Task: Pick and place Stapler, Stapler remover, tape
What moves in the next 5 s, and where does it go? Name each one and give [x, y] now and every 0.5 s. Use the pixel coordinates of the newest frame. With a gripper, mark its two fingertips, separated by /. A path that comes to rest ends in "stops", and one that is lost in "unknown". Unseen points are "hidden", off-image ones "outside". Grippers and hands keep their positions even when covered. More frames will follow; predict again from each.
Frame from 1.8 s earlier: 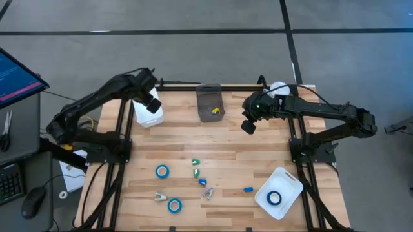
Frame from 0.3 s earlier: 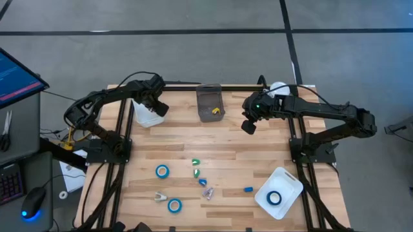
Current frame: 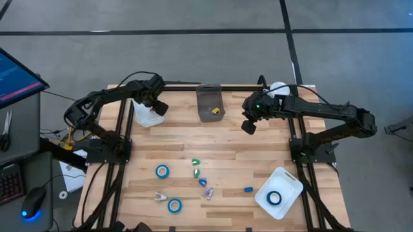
robot's left gripper: [152, 104]/[156, 107] [154, 105]/[159, 108] [164, 108]/[167, 111] [171, 135]/[172, 138] [173, 143]/[174, 145] [175, 154]/[175, 155] [163, 163]/[163, 165] [160, 161]/[160, 165] [161, 161]/[160, 167] stops

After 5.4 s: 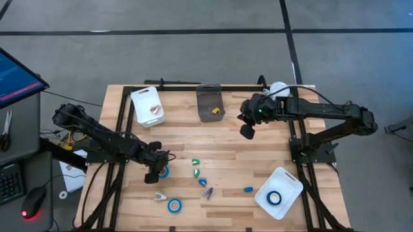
light blue tape roll: [162, 171] [162, 171] [170, 163] [184, 143] [195, 122] [199, 110] [202, 106] stops
robot's left gripper: [162, 163]/[161, 170] [165, 166]/[165, 168] [172, 161]/[172, 162] [190, 137]/[190, 138] [197, 117]/[197, 118] [201, 108]/[202, 108] [204, 102]/[204, 103] stops
robot's right gripper: [237, 117]/[237, 117] [240, 121]/[240, 121] [240, 121]/[240, 121] [247, 118]/[247, 118] [224, 124]/[224, 124] [212, 116]/[212, 116] [213, 117]/[212, 113] [206, 114]/[205, 110] [205, 110]/[204, 107] stops

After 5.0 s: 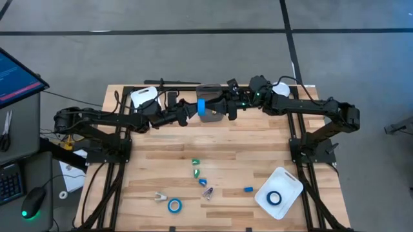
light blue tape roll: [201, 107] [201, 107] [201, 106] [201, 106] [207, 103] [213, 101] [246, 114] [265, 135] [271, 157] [277, 176] [280, 188]
robot's left gripper: [204, 103]/[204, 104] [204, 103]/[204, 103] [204, 103]/[204, 104] [204, 103]/[204, 103] [203, 101]/[203, 103] [193, 100]/[193, 102] [188, 103]/[188, 104] stops
robot's right gripper: [205, 108]/[204, 105] [205, 109]/[204, 105] [202, 115]/[200, 111] [201, 108]/[201, 108] [202, 105]/[202, 105] [213, 104]/[213, 103] [247, 117]/[247, 116] [264, 139]/[264, 138] [268, 161]/[269, 161] [272, 179]/[273, 179] [277, 191]/[278, 190]

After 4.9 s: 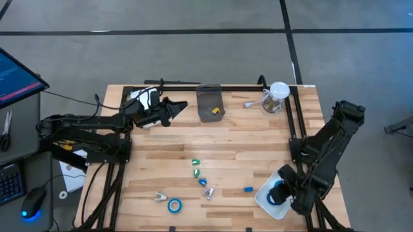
robot's left gripper: [188, 103]/[188, 104] [188, 103]/[188, 104] [188, 103]/[188, 104] [188, 103]/[188, 104] [188, 103]/[188, 104] [189, 107]/[189, 109] [189, 114]/[189, 116] [190, 119]/[189, 120] stops
robot's right gripper: [277, 190]/[278, 190] [276, 197]/[277, 197] [275, 198]/[278, 196] [272, 200]/[277, 196] [266, 200]/[267, 196] [250, 178]/[251, 174] [239, 164]/[239, 160] [244, 177]/[243, 173] [249, 185]/[249, 181] [248, 188]/[248, 184] [250, 191]/[250, 187]

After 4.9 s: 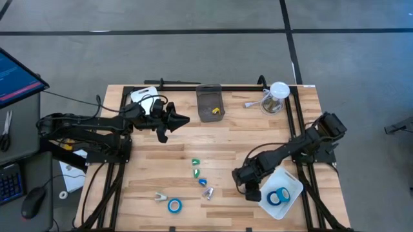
blue mini stapler: hidden hidden hidden hidden hidden hidden hidden hidden [232, 157] [223, 135] [216, 115]
robot's right gripper: [249, 189]/[249, 185] [251, 193]/[251, 189] [249, 188]/[250, 184] [250, 190]/[251, 186] [250, 192]/[250, 188] [252, 197]/[252, 193] [243, 183]/[243, 182] [237, 171]/[237, 169] [232, 160]/[233, 158] [222, 135]/[223, 133] [214, 117]/[215, 115]

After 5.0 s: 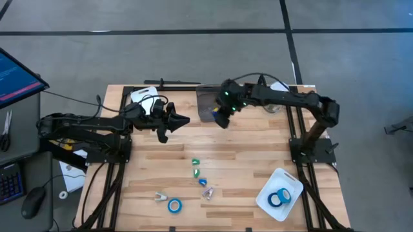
blue mini stapler: [216, 115] [207, 106] hidden hidden [210, 116] [210, 116] [210, 116] [210, 116] [210, 116] hidden hidden
robot's left gripper: [190, 120]/[190, 121] [190, 120]/[190, 121] [190, 120]/[190, 121] [190, 120]/[190, 121] [190, 120]/[190, 121] [190, 120]/[190, 121] [190, 120]/[190, 121] [190, 120]/[189, 121] [183, 119]/[183, 120] [182, 121]/[182, 122] [182, 122]/[182, 124]
robot's right gripper: [214, 117]/[215, 115] [204, 110]/[204, 108] [206, 109]/[207, 108] [210, 110]/[210, 109] [208, 110]/[210, 108] [206, 108]/[208, 105] [207, 103]/[208, 99] [210, 107]/[211, 103] [213, 120]/[214, 116] [213, 130]/[213, 126] [216, 124]/[216, 119]

